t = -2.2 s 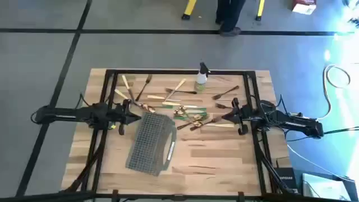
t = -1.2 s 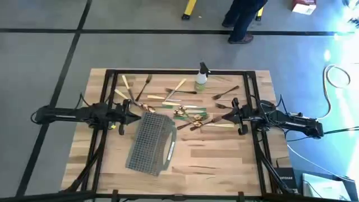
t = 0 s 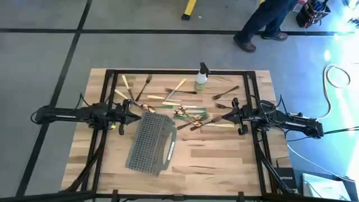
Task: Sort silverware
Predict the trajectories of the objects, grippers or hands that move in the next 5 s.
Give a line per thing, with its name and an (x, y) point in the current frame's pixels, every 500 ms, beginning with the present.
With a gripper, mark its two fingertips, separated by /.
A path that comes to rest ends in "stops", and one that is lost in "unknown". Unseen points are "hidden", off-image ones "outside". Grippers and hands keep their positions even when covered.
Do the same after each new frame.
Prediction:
right gripper: (222, 116)/(222, 118) (222, 116)/(222, 118) (222, 116)/(222, 118) (222, 116)/(222, 118) (222, 116)/(222, 118) (222, 115)/(222, 117) (218, 112)/(218, 113) (196, 113)/(197, 117) (165, 124)/(168, 130) (157, 134)/(162, 140) (154, 133)/(160, 139)

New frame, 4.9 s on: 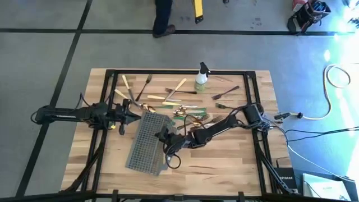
gray mesh cutlery basket: (151, 144) (151, 144) (147, 146) (148, 148) (169, 148) (189, 149) (184, 156) (182, 160) stops
left gripper: (141, 117)/(141, 118) (141, 117)/(141, 118) (139, 113)/(139, 114) (138, 111)/(138, 112) (138, 111)/(138, 112) (138, 111)/(138, 112) (139, 113)/(139, 114) (139, 115)/(139, 117) stops
right gripper: (155, 134)/(160, 140) (153, 129)/(157, 133) (153, 128)/(156, 131) (157, 129)/(159, 131) (178, 134)/(180, 135) (200, 139)/(201, 140) (194, 147)/(196, 148) (192, 151)/(193, 152) (191, 153)/(193, 154) (190, 154)/(193, 155) (188, 152)/(195, 153)

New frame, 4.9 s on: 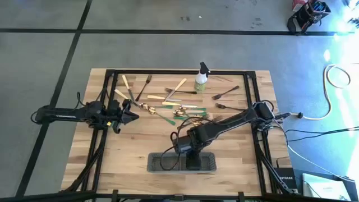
green-handled gold spoon: (192, 109) (192, 109) (192, 109) (192, 109) (192, 109) (192, 109) (192, 109) (192, 109) (191, 108) (187, 112) (185, 134)
left gripper: (139, 116)/(139, 117) (140, 116)/(140, 117) (141, 114)/(141, 115) (144, 108)/(144, 109) (147, 104)/(147, 105) (148, 100)/(148, 102) stops
right gripper: (188, 153)/(195, 154) (187, 148)/(194, 149) (187, 137)/(194, 139) (189, 117)/(194, 122) (190, 106)/(193, 112) (190, 106)/(193, 113) (191, 107)/(192, 112) (190, 108)/(191, 111) (189, 107)/(190, 110) (182, 111)/(183, 113) (179, 135)/(180, 136)

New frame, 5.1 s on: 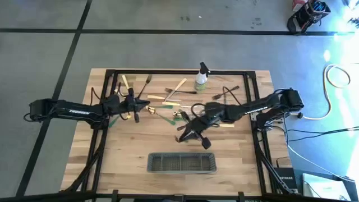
green-handled gold spoon: (186, 139) (195, 154) (192, 159) (189, 164) stops
left gripper: (150, 102)/(150, 103) (151, 104)/(151, 105) (151, 103)/(151, 104) (151, 103)/(151, 104) (153, 101)/(153, 102) (154, 102)/(154, 103) (156, 106)/(155, 107) (159, 112)/(156, 114) (160, 113)/(156, 117) (160, 114)/(157, 117) (159, 116)/(158, 118)
right gripper: (178, 140)/(179, 141) (188, 155)/(190, 156) (187, 156)/(189, 158) (185, 157)/(188, 160) (186, 155)/(190, 159) (185, 147)/(188, 152) (184, 132)/(188, 138) (187, 121)/(190, 130) stops

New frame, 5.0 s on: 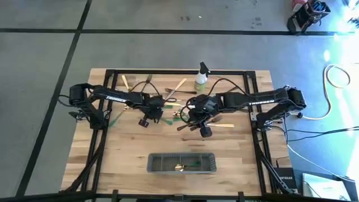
green-handled gold spoon: (159, 117) (161, 114) (168, 114) (173, 113) (174, 112) (174, 111) (174, 111) (177, 109) (187, 102) (198, 119) (206, 139)
left gripper: (159, 116)/(158, 118) (163, 114)/(162, 116) (169, 114)/(168, 116) (173, 113)/(172, 115) (175, 112)/(174, 114) (175, 111)/(174, 113) (175, 110)/(174, 114) (173, 106)/(173, 115) (169, 100)/(168, 108) stops
right gripper: (188, 120)/(190, 130) (188, 119)/(191, 128) (183, 110)/(186, 117) (178, 106)/(180, 114) (176, 105)/(178, 114) (175, 107)/(177, 113) (175, 109)/(176, 112) (177, 108)/(178, 110) (187, 102)/(187, 103) (196, 119)/(196, 121) (203, 139)/(203, 141)

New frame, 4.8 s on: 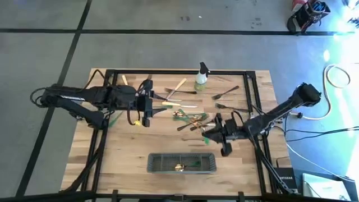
green-handled gold spoon: (204, 133) (208, 149) (205, 155) (204, 159) stops
left gripper: (167, 100)/(167, 109) (170, 104)/(169, 114) (172, 107)/(171, 117) (172, 107)/(171, 117) (172, 107)/(171, 117) (170, 107)/(168, 116) (167, 107)/(166, 116) (164, 105)/(163, 113) (159, 100)/(159, 106) (155, 101)/(157, 107) (154, 104)/(155, 110)
right gripper: (201, 134)/(202, 135) (205, 148)/(205, 149) (202, 154)/(203, 155) (201, 155)/(202, 158) (202, 154)/(204, 158) (205, 144)/(206, 148) (208, 135)/(208, 138) (207, 128)/(206, 131) (200, 125)/(199, 129) (197, 123)/(197, 127) (197, 123)/(197, 127)

